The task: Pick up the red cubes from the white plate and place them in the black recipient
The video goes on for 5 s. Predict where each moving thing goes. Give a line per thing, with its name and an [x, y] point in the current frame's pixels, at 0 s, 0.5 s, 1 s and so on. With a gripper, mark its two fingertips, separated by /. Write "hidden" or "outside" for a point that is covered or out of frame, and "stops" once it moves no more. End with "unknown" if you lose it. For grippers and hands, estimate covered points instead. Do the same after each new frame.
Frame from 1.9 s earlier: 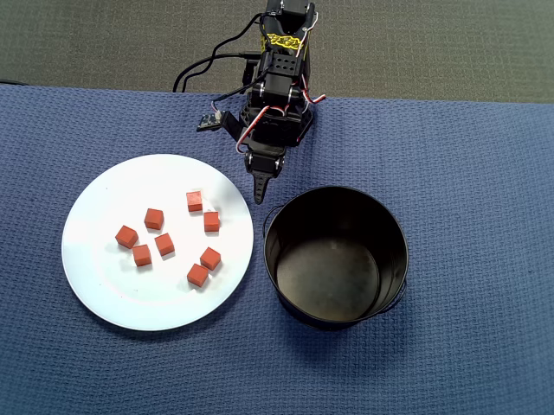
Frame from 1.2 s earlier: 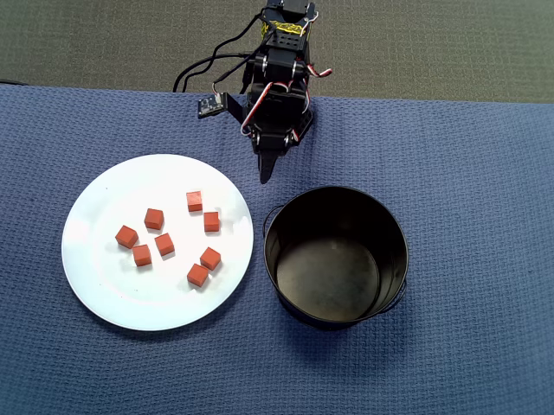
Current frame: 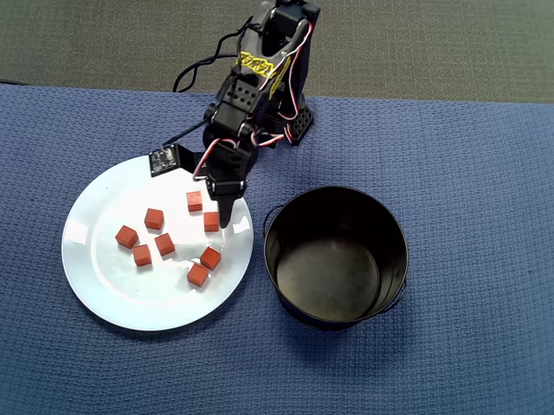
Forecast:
red cube: [211, 221] [211, 221] [211, 221] [220, 203] [302, 229] [366, 260] stops
gripper: [218, 205]/[220, 219] [212, 213]/[213, 226] [208, 216]/[208, 219] [208, 196]/[207, 198] [303, 222]/[304, 227] [248, 191]/[251, 211] [192, 186]/[195, 202] [183, 185]/[189, 200] [181, 192]/[187, 205] [183, 193]/[184, 197] [193, 188]/[193, 190]

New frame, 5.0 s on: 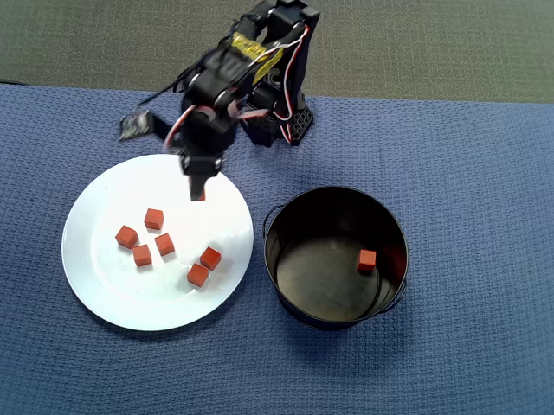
red cube: [198, 192] [317, 242] [350, 251] stops
red cube: [154, 219] [154, 219] [154, 219] [154, 219] [154, 219] [154, 219] [152, 218] [194, 222] [297, 248] [350, 275] [350, 275]
gripper: [193, 188]/[193, 190] [311, 205]/[324, 223] [193, 201]/[193, 217] [164, 198]/[162, 209] [153, 205]/[148, 218] [148, 211]/[144, 220] [153, 216]/[152, 218] [164, 205]/[163, 207] [322, 228]/[327, 239] [208, 226]/[205, 247] [202, 237]/[201, 251]

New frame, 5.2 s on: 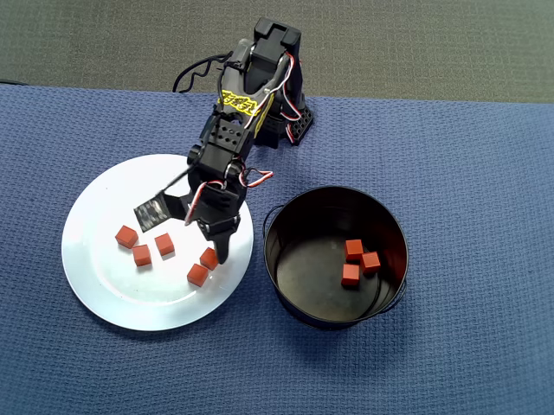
red cube: [210, 259] [210, 259] [210, 259] [207, 256] [203, 253] [200, 250] [200, 250] [248, 254] [325, 258] [347, 305] [338, 307]
gripper: [209, 237]/[216, 254] [209, 235]/[226, 248] [204, 242]/[219, 254] [195, 247]/[203, 254] [190, 253]/[194, 256] [193, 248]/[198, 253] [196, 248]/[198, 250] [198, 238]/[199, 241] [313, 245]/[316, 249] [222, 248]/[229, 285] [182, 260]/[178, 285]

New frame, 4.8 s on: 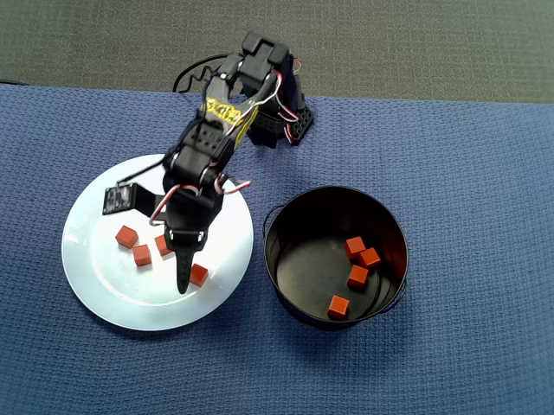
red cube: [197, 275] [197, 275] [197, 275] [197, 275] [197, 275] [198, 276] [195, 252] [245, 254] [308, 263] [346, 268] [346, 268]
gripper: [184, 251]/[183, 285] [175, 260]/[162, 279] [202, 265]/[190, 282] [210, 266]/[201, 279] [204, 270]/[196, 283] [201, 272]/[199, 274] [192, 255]/[190, 257] [293, 228]/[293, 231] [273, 235]/[281, 264] [188, 226]/[191, 257] [184, 222]/[194, 251]

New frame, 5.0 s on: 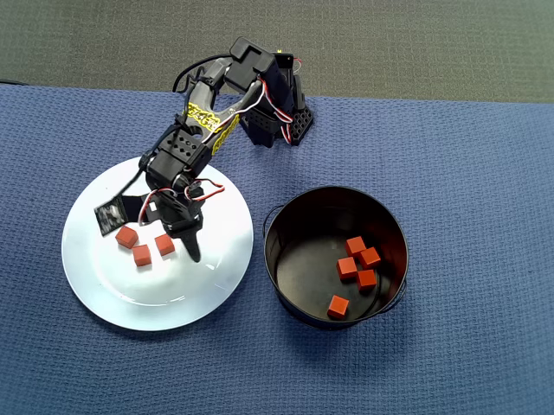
red cube: [366, 279] [366, 279] [366, 279] [366, 279] [366, 279] [366, 282] [366, 289] [366, 294] stops
red cube: [164, 244] [164, 244] hidden hidden hidden [204, 229] [273, 247] [329, 261] stops
red cube: [142, 255] [142, 255] [142, 255] [142, 255] [142, 255] [142, 255] [142, 255] [142, 255] [142, 255] [142, 255] [162, 245]
gripper: [184, 222]/[194, 251] [170, 224]/[185, 247] [158, 233]/[168, 256] [158, 233]/[164, 248] [151, 235]/[152, 238] [228, 221]/[228, 223] [308, 223]/[330, 253] [178, 227]/[182, 256] [153, 239]/[154, 265] [145, 246]/[144, 270] [143, 251]/[142, 262]

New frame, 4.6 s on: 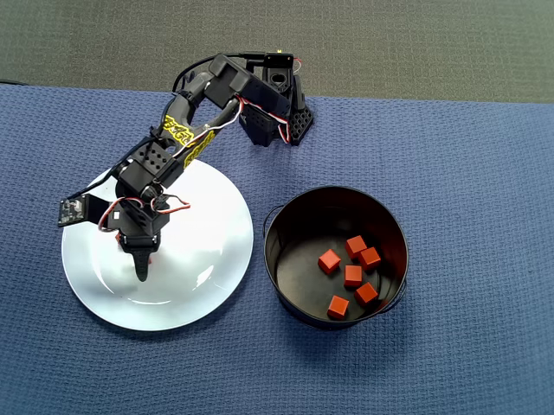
red cube: [329, 261] [329, 261] [329, 261] [328, 257] [326, 242] [326, 242] [326, 242] [326, 242] [326, 242] [326, 242] [334, 241]
red cube: [142, 255] [168, 242] [193, 229] [263, 237] [323, 279] [323, 279] [323, 279] [323, 279] [323, 279] [323, 279] [318, 290]
red cube: [126, 237] [126, 237] [126, 237] [126, 237] [126, 237] [126, 237] [127, 237] [128, 238] [122, 230] [232, 226] [324, 248]
gripper: [144, 248]/[143, 271] [143, 251]/[142, 254] [134, 224]/[133, 226] [287, 226]/[289, 230] [204, 220]/[213, 256] [145, 220]/[136, 247] [137, 230]/[126, 251] [131, 231]/[123, 246] [126, 230]/[124, 232] [204, 220]/[203, 222] [273, 208]/[281, 233]

